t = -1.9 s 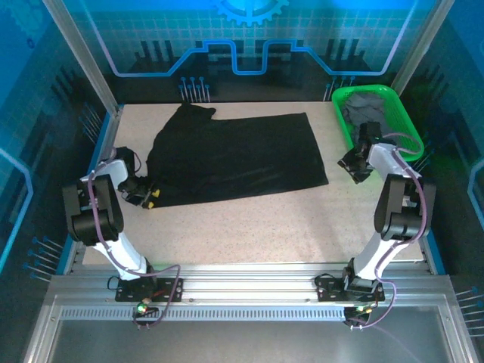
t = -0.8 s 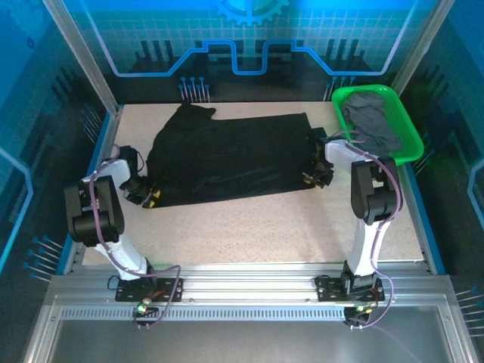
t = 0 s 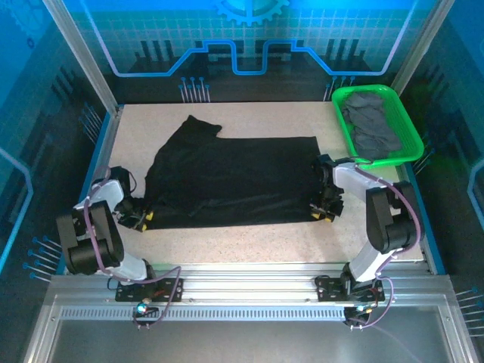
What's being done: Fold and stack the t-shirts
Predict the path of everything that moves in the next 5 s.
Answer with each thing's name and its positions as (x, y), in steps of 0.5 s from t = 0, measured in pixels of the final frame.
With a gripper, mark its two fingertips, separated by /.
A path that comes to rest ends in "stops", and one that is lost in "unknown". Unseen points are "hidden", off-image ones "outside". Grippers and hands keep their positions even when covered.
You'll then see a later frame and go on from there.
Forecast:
robot's left gripper: (144, 227)/(149, 220) (154, 205)/(159, 191) (163, 205)/(166, 195) (168, 182)/(168, 182) (178, 171)/(178, 171) (180, 173)/(184, 169) (173, 191)/(184, 179) (190, 202)/(194, 195) (206, 183)/(206, 182) (217, 182)/(217, 182) (197, 181)/(209, 177)
robot's right gripper: (319, 217)/(325, 219) (283, 185)/(295, 191) (273, 183)/(284, 187) (273, 179)/(283, 184) (275, 178)/(285, 183) (275, 176)/(285, 182) (273, 168)/(282, 174) (273, 168)/(283, 174) (279, 168)/(288, 174) (280, 172)/(289, 178) (287, 177)/(297, 184)

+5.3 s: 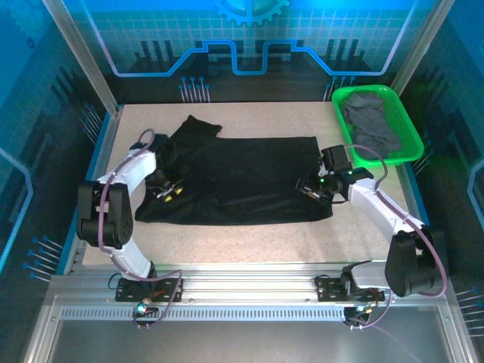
black t-shirt: (233, 179) (231, 181) (229, 183) (228, 185) (228, 185) (228, 185) (228, 185) (228, 187) (225, 193) (220, 200) (220, 200)
robot's left gripper: (171, 197)/(177, 193) (151, 214)/(155, 210) (148, 225)/(150, 220) (168, 203)/(172, 198) (171, 207)/(175, 202) (170, 207)/(173, 203) (167, 205)/(171, 200) (172, 205)/(176, 200) (164, 216)/(167, 212) (156, 204)/(161, 198) (159, 147)/(165, 138)
robot's right gripper: (300, 187)/(308, 192) (311, 201)/(320, 206) (315, 205)/(324, 208) (313, 186)/(321, 188) (317, 189)/(321, 191) (330, 189)/(330, 189) (325, 187)/(329, 188) (301, 204)/(306, 206) (298, 218)/(303, 220) (289, 211)/(296, 213) (281, 164)/(292, 168)

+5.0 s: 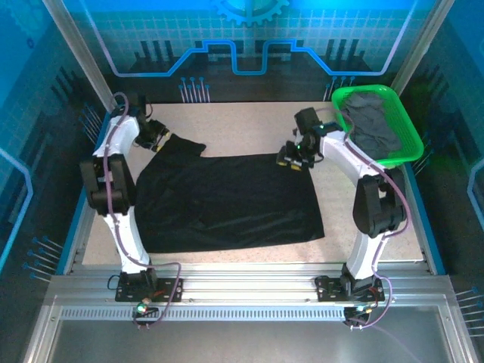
black t-shirt: (220, 200) (220, 200) (220, 200) (220, 200) (220, 200) (220, 199) (222, 191) (223, 184) (225, 190) (227, 197) (228, 201)
robot's left gripper: (160, 146)/(165, 137) (165, 132)/(173, 124) (169, 144)/(173, 141) (171, 144)/(171, 143) (173, 138)/(174, 138) (174, 141)/(174, 141) (173, 135)/(173, 135) (170, 124)/(170, 124) (158, 140)/(158, 140) (150, 193)/(150, 193) (142, 205)/(142, 205)
robot's right gripper: (281, 163)/(292, 166) (281, 149)/(291, 153) (284, 148)/(294, 152) (300, 145)/(310, 150) (298, 150)/(305, 154) (303, 152)/(303, 152) (302, 140)/(302, 140) (301, 136)/(301, 136) (306, 139)/(306, 139) (314, 171)/(314, 171) (317, 171)/(317, 171)

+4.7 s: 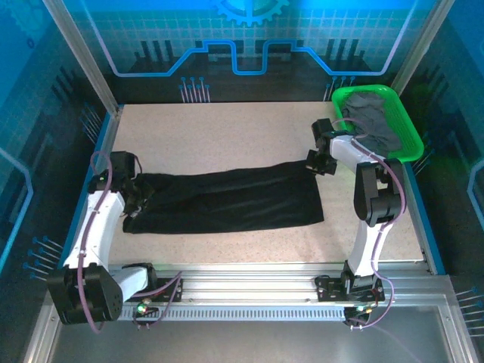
black t-shirt: (228, 200) (227, 202) (227, 202) (227, 202) (226, 202) (226, 201) (225, 201) (227, 183) (228, 178) stops
robot's left gripper: (145, 202)/(145, 202) (141, 206)/(141, 206) (143, 209)/(143, 209) (140, 210)/(150, 200) (132, 183)/(142, 171) (141, 181)/(141, 181) (136, 177)/(136, 177) (138, 163)/(138, 163) (141, 159)/(148, 149) (183, 168)/(192, 164) (186, 177)/(192, 175)
robot's right gripper: (316, 172)/(316, 172) (319, 177)/(319, 177) (318, 185)/(319, 185) (316, 184)/(323, 187) (303, 179)/(309, 181) (302, 183)/(309, 186) (307, 186)/(313, 189) (303, 160)/(310, 163) (298, 151)/(311, 155) (276, 154)/(289, 159) (272, 153)/(285, 158)

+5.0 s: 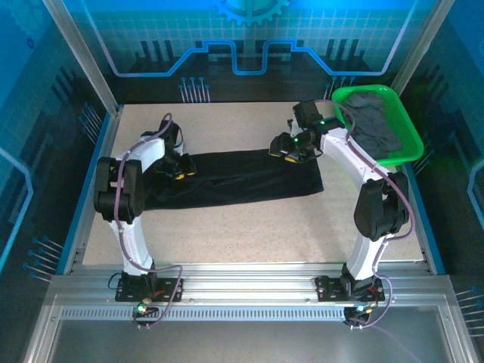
robot's left gripper: (185, 176)/(192, 174) (194, 185)/(196, 185) (203, 196)/(203, 196) (185, 196)/(196, 188) (162, 220)/(169, 209) (169, 209)/(169, 209) (170, 214)/(170, 214) (157, 225)/(164, 215) (154, 204)/(160, 194) (152, 203)/(160, 191) (155, 195)/(162, 187)
robot's right gripper: (273, 153)/(285, 158) (272, 154)/(284, 158) (272, 159)/(284, 163) (271, 166)/(282, 170) (249, 169)/(260, 175) (249, 168)/(259, 174) (250, 169)/(260, 175) (271, 176)/(280, 181) (289, 167)/(295, 171) (262, 171)/(271, 175) (256, 170)/(265, 175)

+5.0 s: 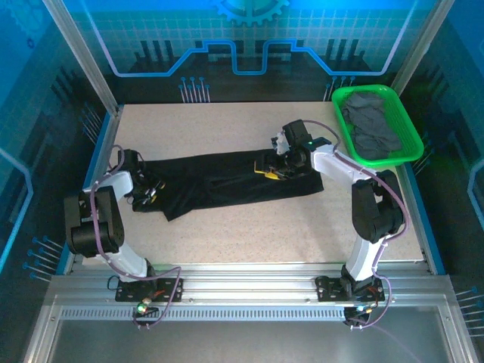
black t-shirt: (227, 181) (227, 181) (227, 180) (228, 180) (229, 180) (232, 179) (234, 178) (239, 174) (243, 170) stops
robot's left gripper: (156, 195)/(162, 187) (159, 188)/(162, 184) (159, 182)/(159, 182) (156, 166)/(156, 166) (155, 172)/(156, 171) (162, 170)/(166, 165) (183, 177)/(185, 173) (216, 134)/(218, 131) (240, 127)/(244, 120) (220, 154)/(226, 146) (211, 232)/(220, 225)
robot's right gripper: (256, 170)/(265, 175) (255, 172)/(265, 176) (255, 171)/(265, 176) (255, 172)/(265, 176) (258, 177)/(268, 182) (291, 150)/(298, 152) (297, 169)/(303, 170) (273, 220)/(280, 221) (249, 215)/(259, 218) (279, 212)/(291, 216) (275, 229)/(286, 231)

